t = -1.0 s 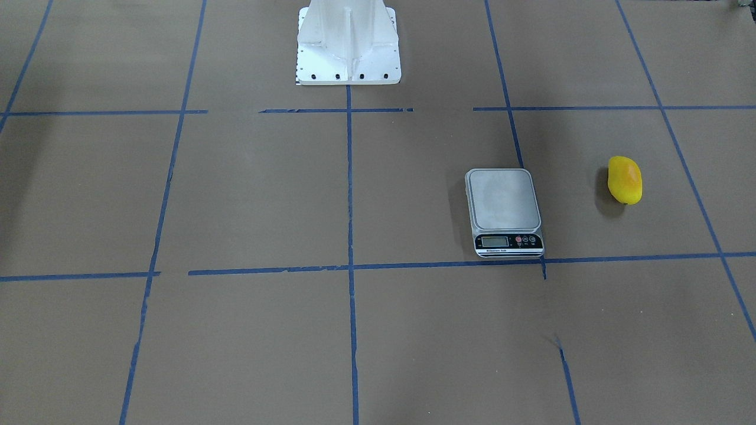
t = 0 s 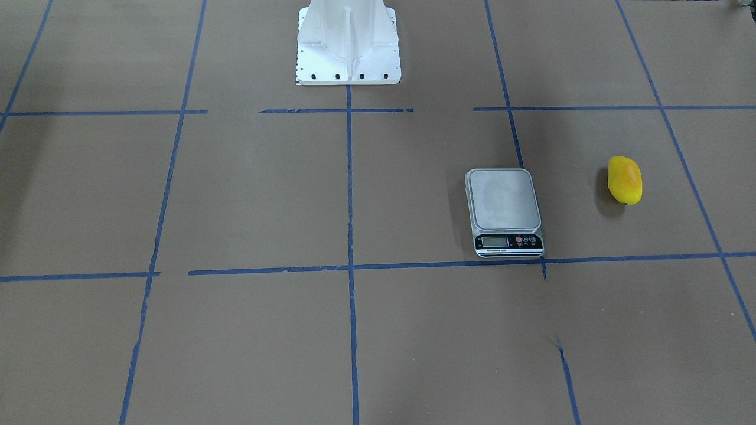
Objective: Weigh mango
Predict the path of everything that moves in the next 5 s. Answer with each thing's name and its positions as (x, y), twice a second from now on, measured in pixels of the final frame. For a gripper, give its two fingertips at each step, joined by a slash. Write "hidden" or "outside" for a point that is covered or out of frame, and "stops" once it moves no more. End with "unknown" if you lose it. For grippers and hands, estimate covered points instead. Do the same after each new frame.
yellow mango: (625, 179) (625, 179) (625, 179) (625, 179) (625, 179) (624, 179) (597, 183) (550, 189) (514, 193) (507, 190) (506, 190)
robot's left gripper: outside outside (718, 186)/(676, 173) (658, 192)/(618, 182) (644, 190)/(604, 181) (639, 190)/(607, 183) (605, 187)/(579, 182) (546, 195)/(520, 191) (520, 200)/(495, 196) (521, 197)/(488, 191) (576, 197)/(536, 189)

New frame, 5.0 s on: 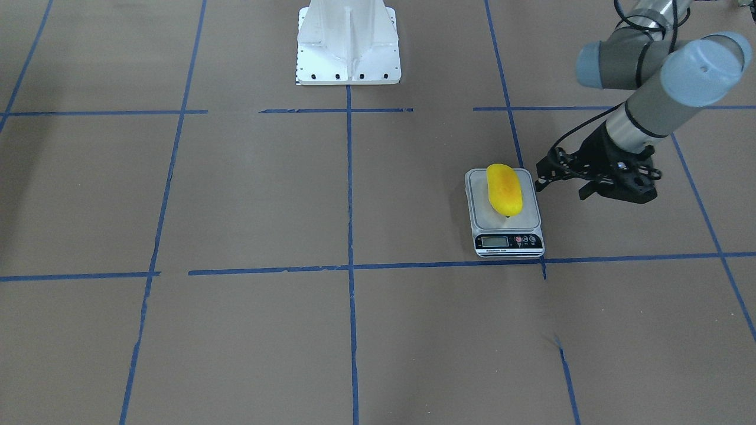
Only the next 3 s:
robot's left gripper: (576, 197)/(536, 189) (753, 181)/(705, 171) outside outside outside outside outside

